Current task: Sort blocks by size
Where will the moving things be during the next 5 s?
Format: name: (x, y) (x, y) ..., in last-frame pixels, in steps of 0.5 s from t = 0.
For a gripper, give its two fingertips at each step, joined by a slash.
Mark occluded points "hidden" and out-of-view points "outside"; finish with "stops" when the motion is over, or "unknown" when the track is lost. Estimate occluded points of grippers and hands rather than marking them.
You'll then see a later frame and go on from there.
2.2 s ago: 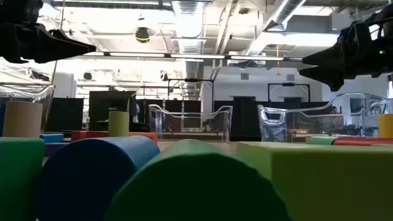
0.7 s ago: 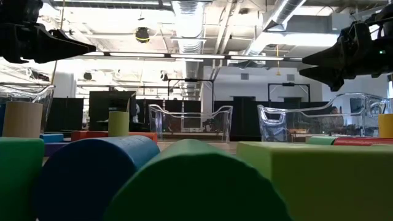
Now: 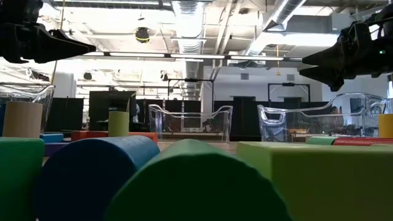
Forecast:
robot's left gripper: (93, 51)/(86, 54) (93, 51)/(86, 54) (93, 51)/(86, 54) (93, 51)/(86, 54) (93, 51)/(86, 54) (93, 49)/(87, 54) (93, 49)/(87, 52) (93, 51)/(87, 50) (93, 53)/(87, 46) (91, 12)/(83, 2) outside

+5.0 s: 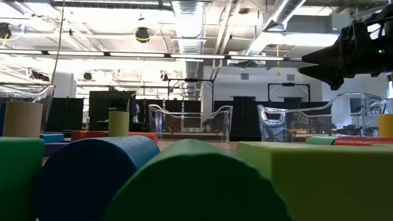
orange rectangular block: (90, 137) (93, 137) (96, 137) (98, 137) (98, 137) (98, 137) (100, 137) (106, 136) (133, 100) (166, 55) (201, 19)
lime green cylinder: (119, 130) (121, 130) (123, 130) (129, 130) (141, 131) (152, 131) (155, 131) (158, 131) stops
light blue flat block: (50, 139) (53, 139) (56, 139) (58, 139) (59, 139) (60, 139) (63, 139) stops
robot's left gripper: outside (141, 60)/(131, 59) (116, 110)/(98, 107) (109, 133)/(88, 130) (100, 141)/(80, 138) (92, 143)/(78, 141) (96, 143)/(83, 142) (91, 142)/(84, 141) (93, 123)/(87, 122) (166, 57)/(163, 57) (192, 35)/(191, 34)
robot's right gripper: (301, 61)/(299, 72) (301, 61)/(299, 73) (301, 64)/(300, 76) (301, 65)/(300, 76) (301, 65)/(300, 76) (301, 65)/(300, 76) (301, 65)/(300, 77) (301, 65)/(300, 76) (301, 57)/(299, 70) (307, 19)/(303, 33) outside/(276, 3)

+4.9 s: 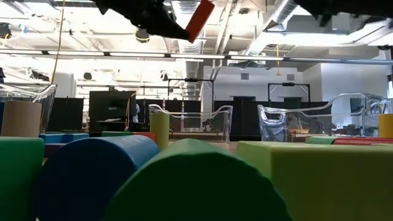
orange rectangular block: (200, 21) (208, 12) (211, 16) (213, 18) (212, 15) (212, 15) (214, 18) (230, 32) (268, 61) (299, 98) (316, 122)
robot's left gripper: (191, 37)/(190, 36) (201, 29)/(200, 28) (205, 35)/(205, 34) (206, 34)/(206, 33) (208, 29)/(207, 28) (208, 30)/(207, 29) (207, 33)/(206, 31) (203, 46)/(201, 43) (179, 78)/(173, 75) (154, 87)/(141, 80) (138, 95)/(121, 87)
robot's right gripper: outside/(287, 1) (232, 4)/(234, 12) (219, 2)/(221, 10) outside/(220, 7) outside/(213, 8) (212, 2)/(213, 5) (212, 5)/(212, 8) (229, 20)/(230, 22) (266, 56)/(268, 58) (288, 91)/(289, 92) (304, 121)/(307, 121)

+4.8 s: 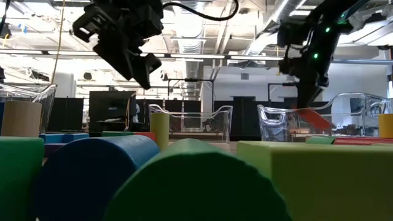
orange rectangular block: (313, 118) (320, 128) (317, 131) (310, 138) (310, 138) (310, 138) (310, 138) (311, 138) (313, 138) stops
robot's left gripper: (145, 89)/(129, 81) (134, 101)/(117, 94) (137, 100)/(120, 93) (137, 100)/(120, 93) (138, 99)/(121, 92) (139, 99)/(122, 92) (144, 96)/(128, 90) stops
robot's right gripper: (301, 115)/(303, 115) (306, 126)/(309, 126) (303, 127)/(305, 126) (298, 126)/(303, 126) (291, 120)/(295, 120) (278, 82)/(278, 85) (298, 94)/(285, 95) (320, 129)/(303, 127) (334, 144)/(317, 141) (334, 134)/(320, 132) (336, 137)/(322, 136)

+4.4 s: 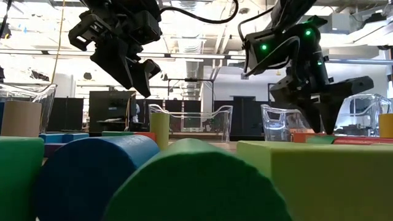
small red block: hidden hidden hidden hidden hidden hidden (307, 120) (250, 42) (218, 5) (209, 5) (208, 10)
robot's left gripper: (146, 95)/(130, 89) (146, 96)/(130, 89) (146, 95)/(130, 89) (146, 95)/(130, 89) (145, 95)/(128, 88) (146, 95)/(129, 88) (170, 84)/(158, 82) (197, 42)/(186, 32) (205, 9)/outside (209, 3)/outside (213, 6)/outside
robot's right gripper: (334, 133)/(320, 131) (334, 136)/(321, 135) (343, 138)/(326, 136) (341, 134)/(326, 133) (355, 144)/(340, 143) (345, 143)/(340, 143) (299, 113)/(295, 112) (241, 32)/(239, 32) outside outside (205, 0)/outside

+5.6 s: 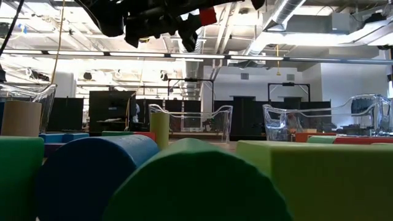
small red block: (206, 17) (200, 42) (186, 70) (177, 95) (175, 110) (176, 118) (177, 126) (177, 130) stops
robot's left gripper: (213, 12)/(208, 2) (207, 40)/(204, 32) (188, 77)/(190, 74) (175, 104)/(178, 102) (177, 108)/(180, 106) (178, 106)/(180, 104) (188, 75)/(188, 73) (162, 71)/(158, 69) (139, 77)/(133, 75) (133, 85)/(126, 82) (135, 83)/(128, 80)
robot's right gripper: (206, 9)/(205, 5) (225, 39)/(224, 31) (240, 50)/(239, 44) (242, 42)/(240, 38) (247, 40)/(245, 36) (248, 40)/(245, 37) (250, 42)/(247, 38) (246, 49)/(240, 49) (220, 51)/(214, 55) (180, 95)/(179, 95) (163, 116)/(163, 115)

